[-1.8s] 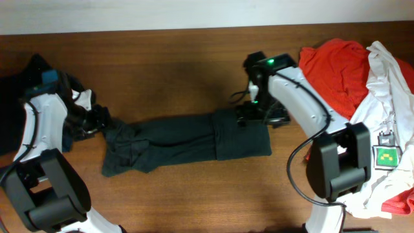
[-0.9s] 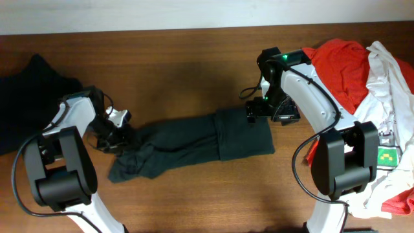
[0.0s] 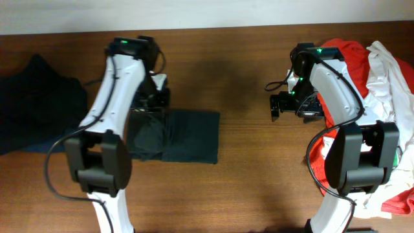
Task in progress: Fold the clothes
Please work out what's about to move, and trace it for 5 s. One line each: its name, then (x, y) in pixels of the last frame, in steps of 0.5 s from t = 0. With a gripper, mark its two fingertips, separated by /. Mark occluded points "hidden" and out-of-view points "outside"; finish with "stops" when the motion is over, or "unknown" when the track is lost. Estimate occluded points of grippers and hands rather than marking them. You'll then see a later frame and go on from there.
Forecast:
dark green garment: (158, 136) (166, 136) (173, 137) (180, 137) (180, 137) (179, 139) (178, 144) (178, 148) stops
robot's left gripper: (159, 120)/(160, 120) (182, 129)/(183, 129) (196, 130)/(213, 131) (142, 99)/(163, 94) (146, 125)/(166, 120) (137, 134)/(157, 129) (137, 115)/(151, 111) (134, 157)/(150, 154) (144, 117)/(163, 114) (146, 124)/(165, 121) (146, 125)/(165, 121)
robot's right gripper: (273, 120)/(303, 122) (273, 121)/(303, 122) (274, 121)/(304, 123) (214, 124)/(232, 118) (202, 122)/(206, 121) (235, 126)/(250, 123) (193, 152)/(204, 148) (233, 128)/(247, 124) (198, 131)/(207, 125) (198, 110)/(198, 110) (180, 116)/(192, 111)

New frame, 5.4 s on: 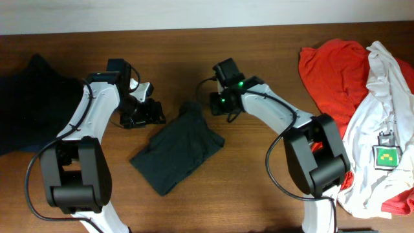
dark green garment: (177, 151) (176, 150) (148, 138) (56, 100) (32, 104) stops
robot's left gripper: (146, 125)/(165, 122) (171, 118)/(188, 120) (148, 104)/(149, 104) (45, 73)/(46, 72) outside/(15, 75) (90, 51)/(120, 47) (121, 120)/(154, 119) (106, 158)/(144, 163) (109, 179)/(146, 184) stops
robot's right gripper: (212, 108)/(223, 108) (244, 125)/(260, 124) (247, 125)/(263, 124) (247, 125)/(263, 124) (247, 126)/(263, 124) (239, 115)/(269, 117) (276, 135)/(307, 141) (296, 149)/(330, 153) (302, 147)/(337, 150) (288, 141)/(323, 135) (286, 144)/(320, 138)

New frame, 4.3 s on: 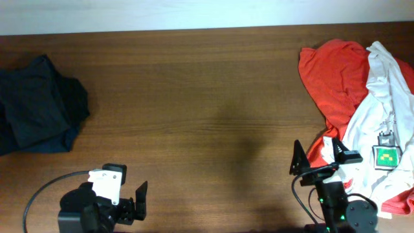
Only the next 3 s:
robot's left gripper: (109, 179)/(146, 184) (109, 179)/(146, 184) (109, 179)/(146, 184) (110, 154)/(147, 158) (116, 146)/(151, 151) stops
robot's right gripper: (297, 140)/(332, 136) (286, 144)/(320, 138) stops

